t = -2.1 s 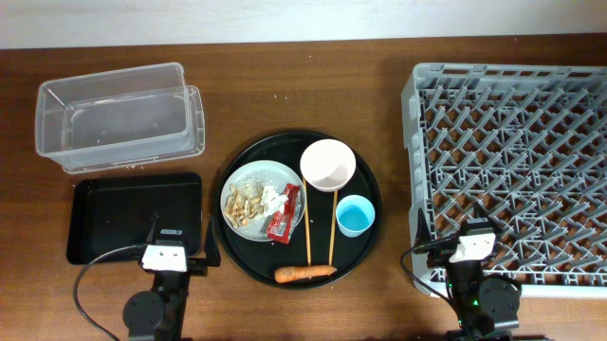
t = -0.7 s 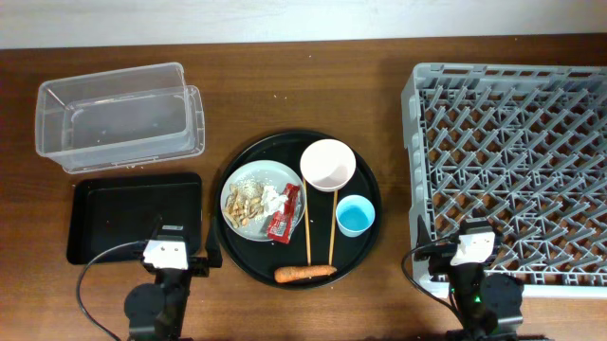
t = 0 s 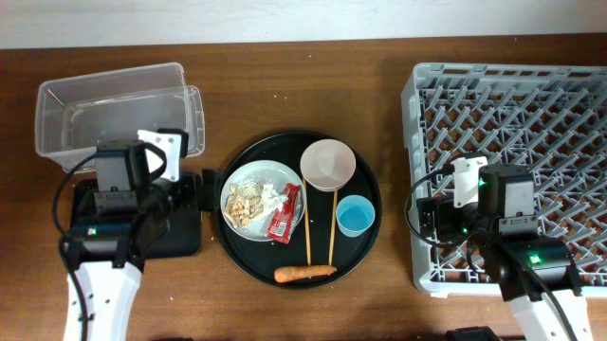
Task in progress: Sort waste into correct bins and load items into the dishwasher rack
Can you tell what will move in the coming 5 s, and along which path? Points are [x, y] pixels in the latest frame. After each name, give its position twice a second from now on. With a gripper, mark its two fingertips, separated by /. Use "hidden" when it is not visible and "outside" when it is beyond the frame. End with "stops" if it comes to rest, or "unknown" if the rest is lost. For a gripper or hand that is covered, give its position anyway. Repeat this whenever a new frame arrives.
crumpled white tissue: [273, 200] hidden hidden hidden hidden hidden [167, 125] [167, 125] hidden hidden hidden
red wrapper: [284, 213] [284, 213] [284, 213] [284, 213] [284, 213] [284, 213] [288, 207] [293, 195] [224, 123] hidden hidden
light grey plate: [263, 201] [263, 201] [263, 201] [263, 201] [263, 201] [263, 201] [262, 199] [251, 203] [243, 207] stops
rice and food scraps: [247, 203] [247, 203] [247, 203] [248, 203] [249, 204] [249, 204] [247, 204] [240, 211] [236, 215] stops
robot's left gripper: [171, 176]/[220, 177] [253, 201]/[287, 209] [263, 198]/[281, 204] [270, 205]/[270, 205] [150, 110]/[150, 110] [195, 149]/[221, 149] [261, 228]/[285, 236] [281, 229]/[282, 229] [262, 201]/[262, 201] [136, 105]/[158, 101] [282, 169]/[306, 178]
robot's right gripper: [419, 203]/[469, 195] [418, 203]/[468, 195] [418, 203]/[468, 195] [418, 203]/[468, 195] [418, 203]/[468, 195] [418, 203]/[468, 195] [418, 204]/[468, 196] [418, 204]/[468, 196] [418, 205]/[468, 197] [418, 205]/[467, 197] [434, 199]/[487, 202]

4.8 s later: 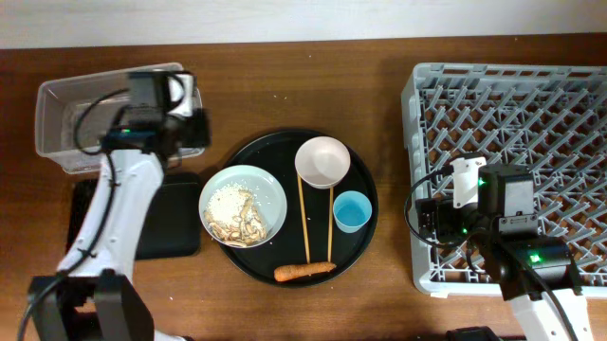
blue cup: [352, 211] [352, 211] [333, 199] [312, 140] [346, 147] [347, 139] [347, 131] [436, 159] [542, 210] [561, 232] [555, 233]
robot's left gripper: [183, 124]/[204, 123] [324, 205]/[346, 219] [320, 193]/[320, 193] [295, 139]/[295, 139] [329, 144]/[329, 144] [332, 135]/[332, 135] [330, 133]/[334, 133] [248, 137]/[271, 136] [236, 138]/[263, 138] [235, 140]/[264, 140] [220, 149]/[256, 148]
robot's right gripper: [418, 204]/[467, 196] [439, 204]/[491, 213] [431, 193]/[481, 202] [365, 144]/[380, 131] [351, 158]/[350, 134] [352, 157]/[349, 138] [353, 154]/[350, 139] [414, 158]/[430, 161] [572, 215]/[593, 235] [555, 216]/[583, 246] [407, 130]/[438, 130]

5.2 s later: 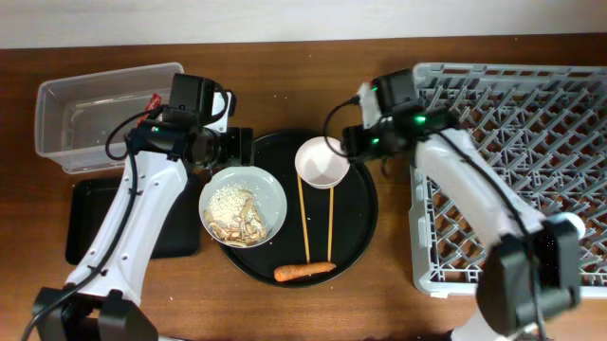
pale pink bowl: [322, 162] [323, 163] hidden hidden hidden hidden hidden [550, 140] stops
wooden chopstick: [331, 215] [331, 215] [332, 215] [332, 215] [332, 215] [332, 215] [332, 215] [332, 215] [334, 215] [380, 200] [447, 181]
robot's left gripper: [216, 150]/[253, 149] [211, 151]/[249, 150] [211, 151]/[249, 150] [210, 151]/[249, 150] [210, 151]/[249, 150] [210, 151]/[249, 150] [209, 159]/[248, 158] [166, 175]/[210, 164] stops
robot's right gripper: [345, 145]/[371, 141] [343, 165]/[357, 163] [401, 127]/[401, 127] outside outside [545, 151]/[561, 152] [453, 144]/[485, 149] [324, 209]/[348, 207] [333, 220]/[339, 220] [334, 191]/[334, 191] [447, 174]/[448, 174]

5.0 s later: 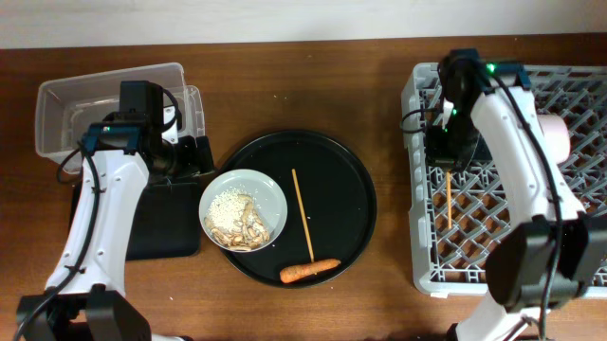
wooden chopstick: [449, 177] [433, 213] [434, 210] [434, 210] hidden [434, 210] stops
wooden chopstick: [303, 216] [303, 216] [306, 216] [342, 203] [414, 174] [431, 177] [433, 196] [434, 204] stops
light grey plate: [243, 210] [243, 210] [243, 210] [243, 210] [243, 210] [243, 210] [243, 210] [243, 205] [233, 197] [202, 193] [171, 189]
rice and food scraps: [236, 220] [236, 220] [236, 220] [236, 220] [236, 220] [236, 220] [236, 220] [236, 215] [226, 210] [194, 211] [162, 212]
robot's left gripper: [165, 175]/[210, 163] [165, 175]/[210, 163] [165, 175]/[210, 163] [165, 175]/[210, 163] [165, 175]/[210, 163] [166, 175]/[211, 163] [262, 190]/[304, 195] [283, 207]/[294, 209] [282, 199]/[282, 199] [231, 174]/[231, 174] [192, 175]/[192, 175]
robot's right gripper: [446, 170]/[447, 170] [429, 184]/[450, 185] [302, 222]/[319, 217] [311, 209]/[311, 209] [434, 173]/[435, 173] [435, 181]/[448, 181] [428, 176]/[463, 179] [424, 180]/[458, 184] [424, 181]/[458, 185] [425, 181]/[460, 184] [428, 181]/[463, 184]

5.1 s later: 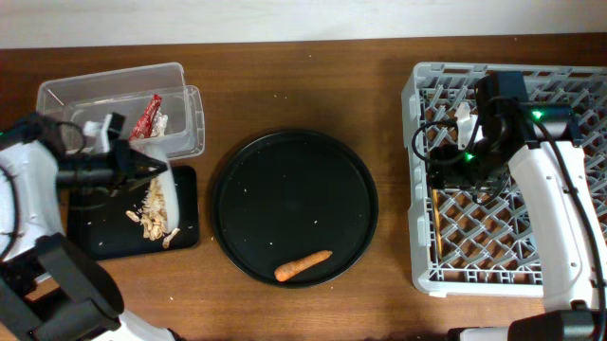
light grey plate: [163, 188] [150, 183] [293, 125] [442, 91] [468, 129] [471, 147] stops
orange carrot: [302, 265] [302, 265] [302, 265] [302, 265] [302, 265] [302, 265] [300, 263] [294, 252] [294, 222] [285, 226] [210, 203]
robot's left gripper: [171, 167]/[171, 167] [137, 162]/[137, 162] [281, 114]/[281, 114] [466, 110]/[466, 110] [478, 152]/[478, 152] [326, 163]/[367, 166] [306, 262]/[346, 238] [296, 264]/[327, 233] [280, 232]/[299, 211] [283, 230]/[288, 224] [207, 202]/[212, 196]
robot's right gripper: [429, 181]/[463, 184] [429, 183]/[464, 186] [532, 206]/[532, 206] [541, 212]/[542, 212] stops

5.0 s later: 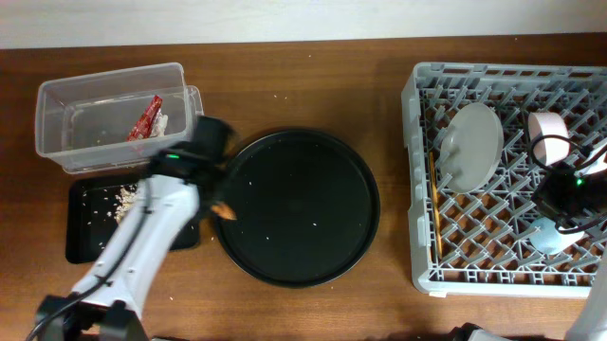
orange carrot: [210, 203] [115, 222] [118, 224] hidden [120, 216] stops
robot's left gripper: [207, 202]/[212, 196] [96, 225]/[98, 216] [107, 249]/[125, 210] [168, 211]/[215, 206] [144, 208]/[202, 212] [144, 208]/[202, 212] [144, 209]/[202, 213] [144, 209]/[202, 213] [148, 222]/[203, 225] [155, 213]/[208, 218] [155, 213]/[208, 218]
robot's right gripper: [540, 209]/[540, 209] [540, 208]/[540, 208] [533, 201]/[538, 205] [407, 175]/[442, 177] [454, 201]/[510, 207] [454, 207]/[509, 213] [429, 206]/[479, 204] stops

